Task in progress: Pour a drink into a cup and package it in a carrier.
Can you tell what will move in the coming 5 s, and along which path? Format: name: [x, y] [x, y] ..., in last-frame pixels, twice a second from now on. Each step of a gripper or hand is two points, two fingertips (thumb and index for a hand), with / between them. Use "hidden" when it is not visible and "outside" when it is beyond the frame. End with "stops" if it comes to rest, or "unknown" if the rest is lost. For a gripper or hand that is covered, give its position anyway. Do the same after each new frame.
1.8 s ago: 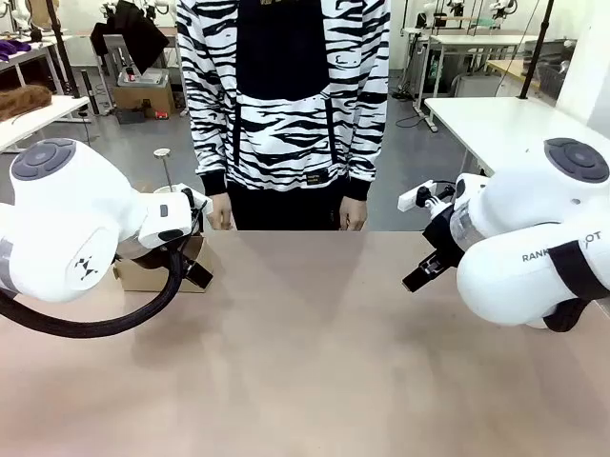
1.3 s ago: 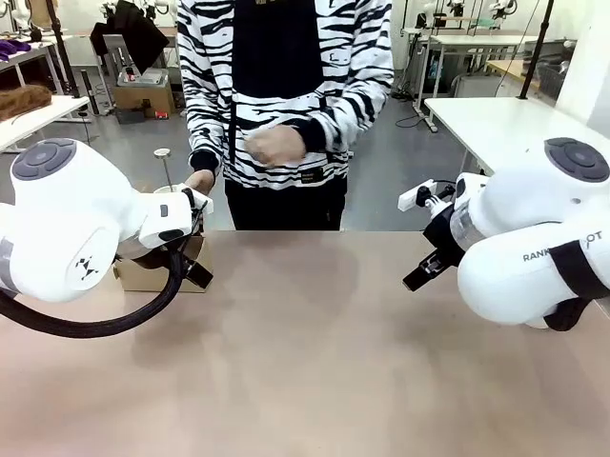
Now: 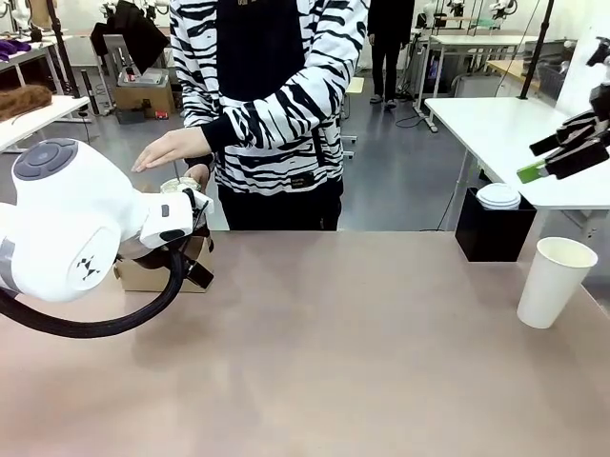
glass French press: [186, 219] [186, 219] [186, 219] [186, 219] [186, 219] [186, 219] [189, 201] [188, 162] [178, 149] [179, 155] [198, 150]
white paper cup: [553, 283] [553, 283] [553, 283] [553, 283] [553, 283] [553, 283] [551, 282] [547, 280] [544, 278] [543, 278] [539, 276]
hand on the left: [188, 178]/[198, 192] [188, 178]/[198, 192] [188, 179]/[199, 193] [189, 180]/[199, 193] [189, 181]/[199, 194] [189, 182]/[199, 194] [189, 165]/[194, 178] [184, 128]/[180, 141] [173, 112]/[168, 126] [173, 117]/[169, 132] [192, 110]/[187, 126]
hand on the right: [149, 166]/[132, 170] [152, 171]/[135, 175] [158, 177]/[142, 180] [164, 183]/[148, 184] [168, 188]/[152, 187] [170, 188]/[153, 188] [174, 169]/[158, 168] [176, 128]/[159, 129] [166, 110]/[149, 112] [166, 116]/[148, 118] [186, 109]/[168, 109]
robot's right gripper: [533, 152]/[521, 175] [569, 150]/[558, 167] outside outside outside [595, 277]/[598, 300] [577, 274]/[576, 294] [558, 277]/[555, 295] [551, 275]/[544, 291] [543, 271]/[535, 285] [531, 267]/[523, 280]

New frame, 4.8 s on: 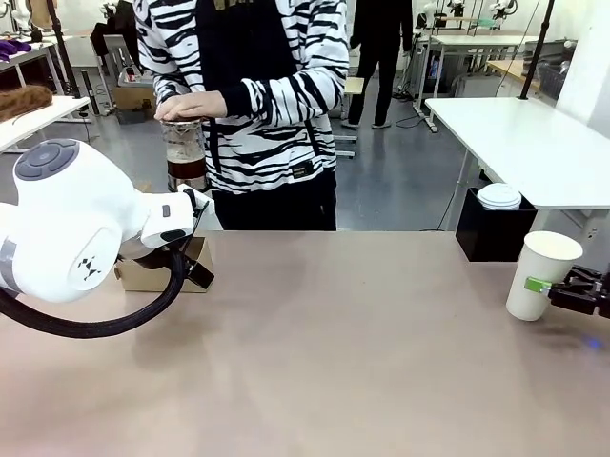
glass French press: [186, 156] [216, 141] [228, 131] [229, 125] [232, 119] [244, 115] [272, 122] [309, 139] [339, 165] [345, 173] [347, 174]
white paper cup: [540, 276] [537, 275] [527, 256] [512, 225] [451, 199] [391, 209] [386, 220] stops
hand on the left: [180, 117]/[176, 133] [209, 100]/[204, 116] [221, 91]/[214, 106] [220, 88]/[214, 102] [221, 83]/[215, 98] [231, 79]/[229, 98] [257, 87]/[256, 105] [297, 106]/[295, 123] [338, 132]/[332, 146] [353, 139]/[345, 152] [358, 140]/[350, 152]
hand on the right: [173, 116]/[155, 117] [207, 98]/[187, 98] [223, 87]/[203, 86] [229, 80]/[209, 77] [239, 74]/[219, 68] [260, 73]/[240, 63] [281, 75]/[270, 66] [301, 80]/[320, 93] [337, 107]/[361, 128] [349, 118]/[375, 141] [352, 120]/[379, 147]
robot's right gripper: [533, 268]/[525, 281] [525, 263]/[518, 276] [523, 263]/[517, 274] [523, 231]/[517, 242] [429, 186]/[419, 191] [384, 200]/[371, 205] [380, 212]/[367, 219] stops

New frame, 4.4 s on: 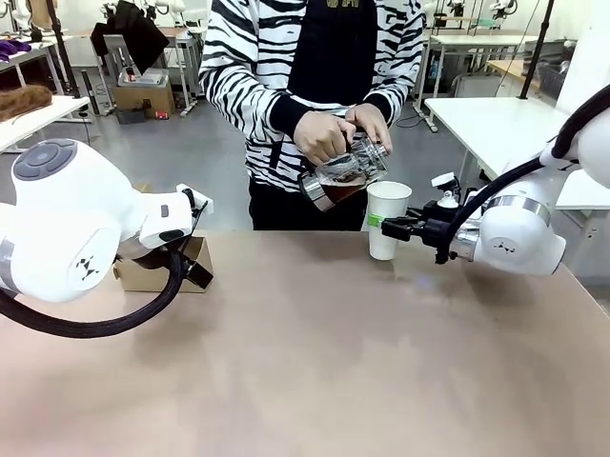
glass French press: [345, 172] [347, 173] [348, 174] [351, 174] [350, 174] [347, 177] [272, 184] [206, 199] [173, 215] stops
hand on the left: [352, 139]/[344, 152] [357, 140]/[349, 152] [363, 140]/[354, 152] [369, 140]/[360, 150] [366, 139]/[356, 150] [341, 144]/[336, 159] [273, 147]/[267, 161] [214, 161]/[213, 175] [187, 182]/[194, 196] [223, 191]/[229, 203] [307, 208]/[315, 219]
hand on the right: [348, 117]/[374, 140] [352, 119]/[378, 146] [355, 122]/[382, 152] [358, 124]/[387, 155] [357, 122]/[386, 153] [343, 112]/[364, 137] [276, 134]/[273, 143] [216, 160]/[197, 158] [219, 168]/[203, 162] [324, 156]/[321, 152] [458, 177]/[470, 182]

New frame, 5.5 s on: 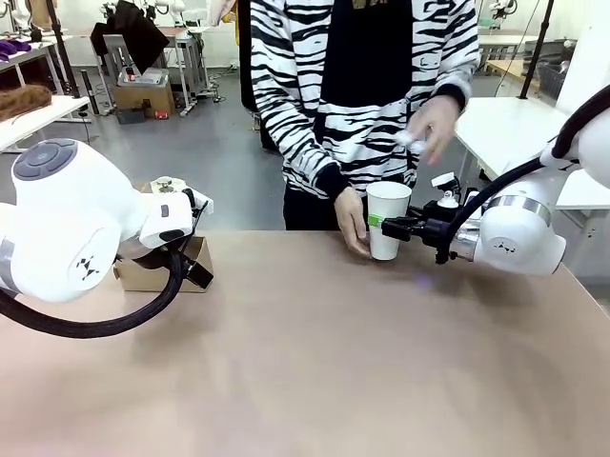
glass French press: [173, 215] [173, 215] [173, 215] [173, 215] [173, 215] [173, 215] [173, 215] [173, 215] [173, 215] [227, 194] [329, 181]
white paper cup: [386, 220] [386, 222] [386, 223] [385, 223] [386, 224] [386, 224] [386, 222] [386, 222] [388, 214] [410, 155] [454, 97]
white plastic lid: [414, 142] [393, 182] [390, 191] [390, 191] [394, 195] [394, 195] [393, 192] [393, 192] [394, 184] [419, 115] [468, 42]
hand on the left: [363, 235]/[370, 254] [369, 237]/[373, 258] [372, 237]/[374, 260] [358, 231]/[361, 256] [369, 237]/[368, 257] [369, 236]/[367, 258] [301, 200]/[310, 210] [190, 179]/[197, 191] [175, 178]/[183, 191] [224, 155]/[222, 166] [315, 155]/[315, 168]
hand on the right: [409, 137]/[425, 157] [379, 174]/[391, 192] [371, 183]/[390, 193] [358, 191]/[380, 196] [371, 191]/[395, 210] [370, 194]/[391, 211] [384, 178]/[396, 185] [377, 199]/[383, 209] [375, 204]/[380, 215] [378, 205]/[382, 214] outside
robot's right gripper: [382, 212]/[368, 219] [382, 212]/[369, 219] [383, 213]/[370, 220] [382, 213]/[368, 220] [384, 215]/[370, 222] [383, 215]/[369, 222] [382, 213]/[369, 220] [382, 213]/[369, 220] [383, 212]/[369, 219] [399, 148]/[389, 155] [451, 82]/[437, 85]

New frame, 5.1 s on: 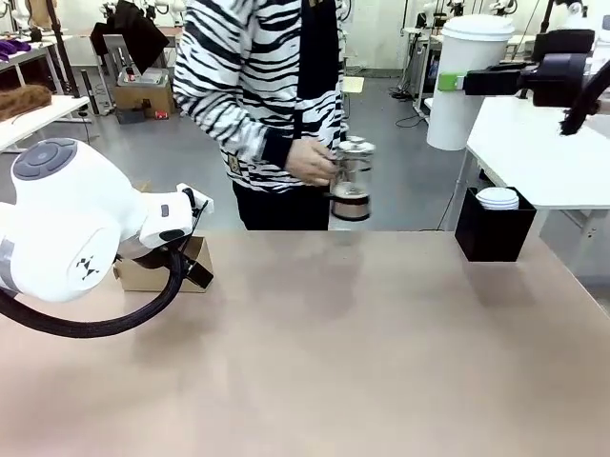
glass French press: [351, 179] [390, 149] [430, 118] [469, 88] [499, 80] [518, 94] [528, 106] stops
cardboard cup carrier: [162, 255] [162, 255] [162, 255] [162, 255] [162, 255] [162, 255] [162, 255] [162, 255] [162, 255] [164, 253] [180, 242]
white lidded cup: hidden hidden hidden [132, 243] [132, 243] [132, 243] [132, 243] [132, 243] [132, 243] [133, 241] [147, 230]
hand on the left: [335, 156]/[335, 170] [372, 130]/[374, 142] [410, 103]/[412, 115] [448, 76]/[451, 87] outside [503, 83]/[506, 91] [520, 93]/[519, 104] [520, 97]/[517, 107] [467, 113]/[461, 122] [381, 126]/[375, 132] [333, 128]/[328, 133]
hand on the right: outside outside outside outside outside outside outside outside outside [414, 126]/[416, 133] [404, 133]/[407, 140]
robot's left gripper: [208, 285]/[176, 264] [208, 285]/[176, 264] [208, 285]/[176, 264] [202, 259]/[166, 242] [175, 185]/[130, 173] [170, 172]/[126, 164] [169, 190]/[126, 185] [153, 197]/[142, 197] [155, 201]/[145, 200] [151, 202]/[149, 202] [157, 176]/[156, 176]

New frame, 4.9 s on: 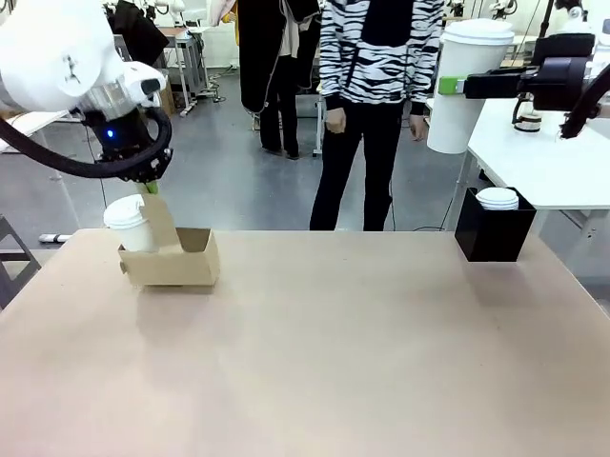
white paper cup: [464, 89] [464, 89] [464, 89] [464, 89] [464, 89] [464, 89] [427, 118] [377, 176] [367, 195] [351, 217] [334, 240]
white plastic lid: [479, 30] [479, 30] [479, 30] [479, 30] [479, 30] [479, 30] [438, 63] [385, 127] [376, 149] [357, 172] [338, 196]
cardboard cup carrier: [169, 248] [223, 218] [276, 280] [285, 307] [289, 318] stops
white lidded cup: [137, 236] [186, 206] [245, 266] [254, 294] [258, 306] stops
hand on the left: [343, 128]/[338, 133] [291, 128]/[287, 133] outside outside outside [248, 168]/[243, 172] [264, 166]/[261, 174] [285, 189]/[281, 195] [269, 210]/[264, 216] [272, 215]/[267, 222] [276, 221]/[270, 228]
hand on the right: [412, 133]/[416, 141] [372, 129]/[373, 136] [369, 134]/[370, 142] [361, 146]/[360, 153] [354, 156]/[353, 163] [348, 165]/[348, 171] [376, 177]/[375, 184] [403, 176]/[402, 186] [399, 185]/[400, 196] [400, 196]/[402, 207] [401, 207]/[404, 217]
robot's left gripper: [155, 189]/[154, 189] [203, 150]/[202, 150] [274, 213]/[273, 213] [290, 252]/[289, 252] [300, 261]/[299, 261] [310, 258]/[288, 257] [314, 229]/[277, 227] [221, 149]/[165, 141] [153, 157]/[109, 142] [130, 182]/[101, 167] [77, 243]/[80, 221]
robot's right gripper: [455, 83]/[440, 85] [455, 82]/[440, 85] [455, 83]/[440, 85] [455, 83]/[440, 85] [455, 83]/[440, 85] [455, 83]/[440, 85] [408, 118]/[402, 121] [358, 168]/[361, 179] [353, 180]/[357, 195] [334, 195]/[341, 211] [307, 229]/[316, 246]

